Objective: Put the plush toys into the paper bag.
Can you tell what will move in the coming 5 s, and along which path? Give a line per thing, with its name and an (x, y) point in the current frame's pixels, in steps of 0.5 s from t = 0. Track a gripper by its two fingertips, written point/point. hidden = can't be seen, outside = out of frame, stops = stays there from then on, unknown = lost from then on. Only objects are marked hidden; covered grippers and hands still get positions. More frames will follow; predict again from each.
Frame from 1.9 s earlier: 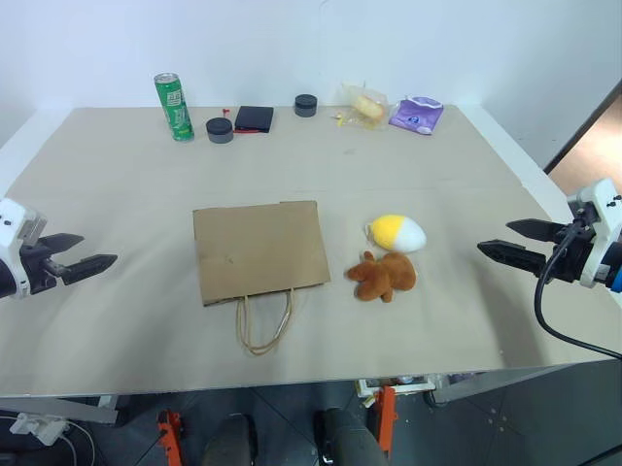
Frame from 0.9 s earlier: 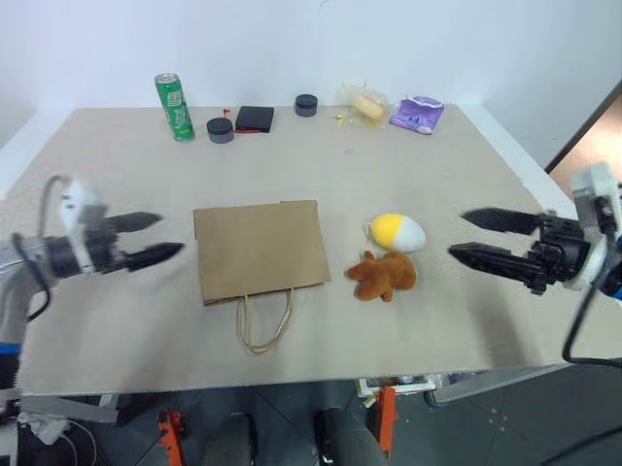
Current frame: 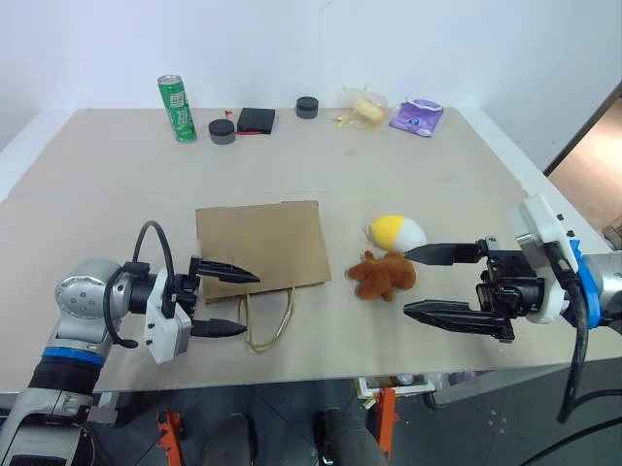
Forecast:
brown paper bag: (260, 251) (260, 251) (264, 247) (271, 234) (278, 236) (277, 231) (275, 222) (270, 223) (269, 221) (260, 214) (183, 178)
brown plush animal: (383, 276) (383, 276) (383, 276) (383, 276) (383, 276) (383, 276) (383, 276) (380, 276) (382, 248) (277, 225) (273, 227)
left gripper: (260, 281)/(248, 329) (270, 294)/(254, 338) (281, 296)/(274, 306) (289, 230)/(290, 235) (278, 183)/(281, 187) (275, 171)/(278, 175) (275, 165)/(279, 169) (274, 166)/(278, 170) (278, 166)/(282, 170) (278, 161)/(282, 165) (264, 153)/(268, 157)
right gripper: (403, 255)/(403, 310) (404, 250)/(402, 303) (394, 245)/(385, 297) (326, 245)/(322, 259) (295, 250)/(292, 255) (308, 242)/(296, 259) (329, 230)/(306, 262) (410, 262)/(385, 285) (396, 249)/(392, 256) (294, 227)/(291, 234) (290, 229)/(286, 236)

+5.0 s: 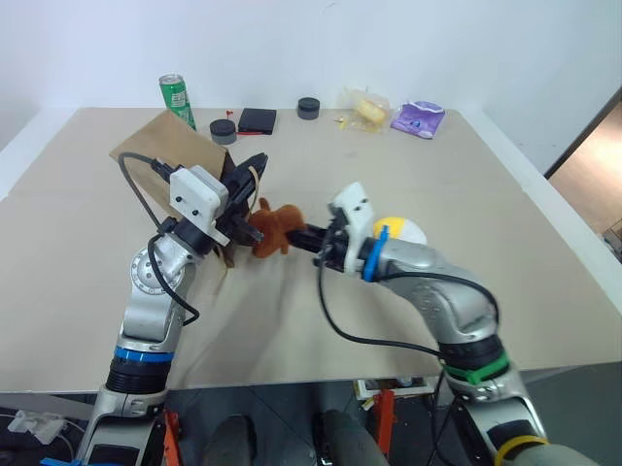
brown paper bag: (183, 178) (260, 186) (245, 219) (246, 225) (247, 231) (253, 229) (265, 226) (269, 224) (269, 224) (265, 224) (262, 220)
brown plush animal: (273, 227) (326, 203) (330, 241) (313, 244) (296, 247) (272, 241) (283, 234) (281, 228) (276, 228) (270, 228) (269, 224)
yellow and white plush egg: (398, 234) (398, 234) (398, 234) (398, 234) (398, 234) (398, 234) (398, 234) (398, 234) (398, 234) (386, 230) (350, 206)
left gripper: (264, 153)/(268, 157) (231, 78)/(237, 82) (259, 180)/(262, 183) (250, 172)/(254, 176) (242, 165)/(246, 169) (242, 165)/(247, 168) (245, 168)/(250, 171) (251, 170)/(255, 173) (253, 168)/(258, 171) (258, 164)/(263, 167) (254, 162)/(259, 164)
right gripper: (290, 229)/(286, 236) (345, 208)/(339, 217) (350, 243)/(345, 251) (334, 244)/(329, 253) (317, 245)/(313, 254) (291, 241)/(286, 248) (299, 233)/(295, 239) (295, 224)/(291, 231) (362, 214)/(341, 227) (408, 220)/(389, 236) (368, 203)/(357, 213)

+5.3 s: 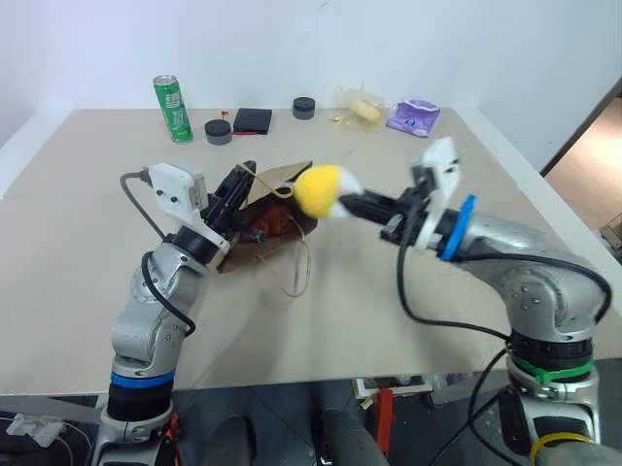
brown paper bag: (260, 217) (258, 214) (256, 213) (256, 214) (260, 216) (272, 220) (280, 223) (278, 223) stops
yellow and white plush egg: (328, 191) (265, 224) (241, 225) (231, 232) (227, 234) hidden hidden hidden (257, 239) hidden hidden
left gripper: (252, 160)/(257, 163) (250, 158)/(255, 161) (248, 158)/(253, 161) (248, 159)/(253, 162) (249, 158)/(254, 161) (247, 155)/(252, 158) (243, 158)/(250, 164) (228, 187)/(244, 201) (213, 217)/(238, 238) (222, 225)/(251, 248) (237, 227)/(266, 248)
right gripper: (344, 192)/(338, 199) (278, 220)/(271, 230) (274, 204)/(256, 228) (311, 213)/(293, 252) (313, 243)/(311, 279) (311, 202)/(310, 220) (308, 183)/(306, 190) (299, 215)/(294, 223) (290, 247)/(282, 255) (260, 226)/(257, 231) (252, 223)/(249, 228)

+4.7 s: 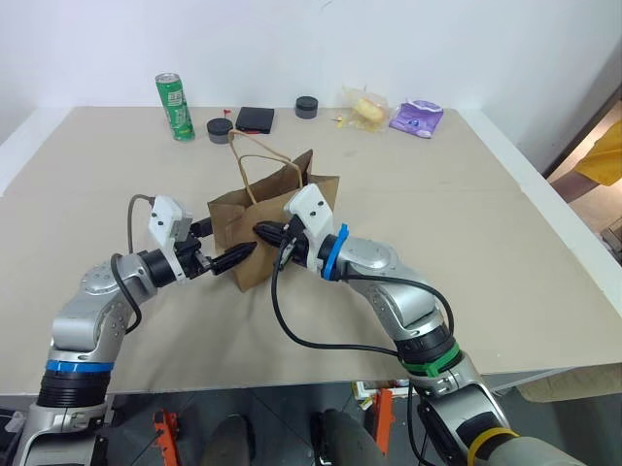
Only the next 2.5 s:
brown paper bag: (274, 222) (275, 222) (280, 223) (308, 247) (321, 281) (317, 277)
left gripper: (227, 221)/(258, 244) (243, 231)/(271, 250) (260, 239)/(266, 243) (281, 259)/(285, 262) (279, 280)/(285, 291) (243, 237)/(257, 279)
right gripper: (256, 224)/(253, 229) (250, 222)/(247, 227) (281, 215)/(279, 224) (415, 195)/(413, 223) (428, 202)/(433, 246) (439, 200)/(444, 242)

